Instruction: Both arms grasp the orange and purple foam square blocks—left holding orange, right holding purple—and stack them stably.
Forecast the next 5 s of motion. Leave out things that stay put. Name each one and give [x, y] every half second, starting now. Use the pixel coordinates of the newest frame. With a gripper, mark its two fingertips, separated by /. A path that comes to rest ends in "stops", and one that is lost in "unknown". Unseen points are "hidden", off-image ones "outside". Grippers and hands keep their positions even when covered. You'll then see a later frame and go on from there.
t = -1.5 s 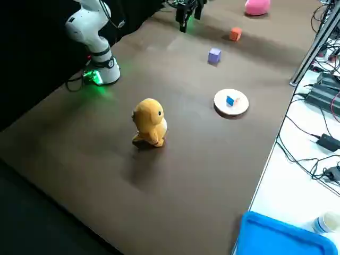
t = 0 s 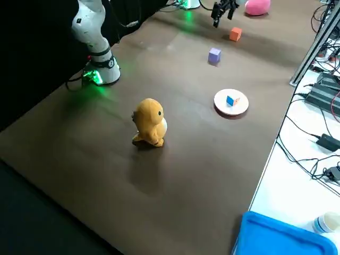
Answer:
left gripper: [215, 27]/[229, 19] [218, 31]/[234, 26] [221, 35]/[238, 34] [218, 34]/[236, 37] [215, 37]/[231, 42] [211, 43]/[226, 49] [209, 47]/[223, 54] [208, 49]/[221, 55] [209, 51]/[220, 56] stops
right gripper: outside outside outside [258, 4]/[266, 4] [252, 8]/[260, 10] [242, 16]/[250, 20] [235, 24]/[243, 29] [231, 30]/[242, 34] stops

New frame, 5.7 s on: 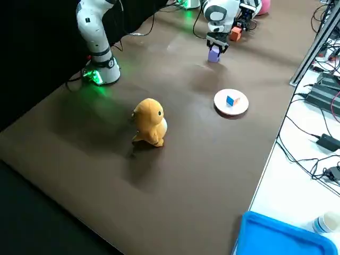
purple foam cube: [214, 55] [214, 55] [214, 55] [215, 55] [217, 54] [220, 50] [222, 44] [222, 41] [223, 39] stops
orange foam cube: [235, 34] [235, 34] [235, 34] [235, 34] [234, 35] [230, 39] [226, 44] [225, 46] [224, 49] stops
left gripper: [209, 52]/[218, 56] [209, 52]/[219, 56] [210, 52]/[219, 56] [210, 52]/[219, 56] [213, 52]/[222, 56] [215, 47]/[225, 51] [218, 42]/[227, 45] [218, 39]/[228, 42] [219, 36]/[228, 40] stops
right gripper: [230, 31]/[241, 36] [230, 32]/[240, 37] [231, 32]/[239, 37] [231, 33]/[238, 38] [230, 34]/[237, 40] [226, 38]/[234, 44] [223, 42]/[230, 48] [221, 45]/[229, 50] [220, 47]/[227, 52] stops

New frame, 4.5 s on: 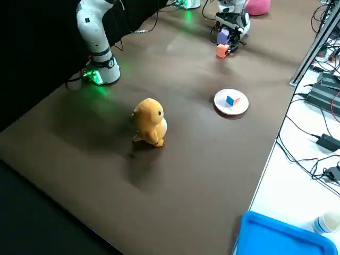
left gripper: [219, 34]/[228, 38] [219, 36]/[228, 40] [219, 38]/[228, 42] [219, 38]/[228, 43] [219, 39]/[228, 43] [219, 39]/[228, 43] [219, 39]/[228, 43] [218, 38]/[230, 44] [217, 38]/[231, 44] stops

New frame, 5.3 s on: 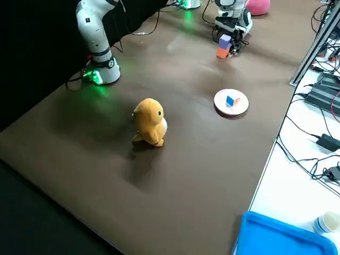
left gripper: [218, 35]/[232, 41] [218, 33]/[233, 38] [221, 28]/[237, 32] [224, 23]/[241, 26] [231, 22]/[250, 24] [214, 28]/[231, 24] [193, 35]/[208, 24] [188, 35]/[204, 23] [184, 34]/[200, 22] [179, 34]/[195, 21] [179, 34]/[195, 22]
right gripper: [219, 47]/[234, 55] [221, 46]/[234, 54] [227, 40]/[240, 47] [234, 33]/[247, 39] [236, 22]/[248, 31] [240, 17]/[249, 27] [243, 13]/[249, 24] outside outside outside outside

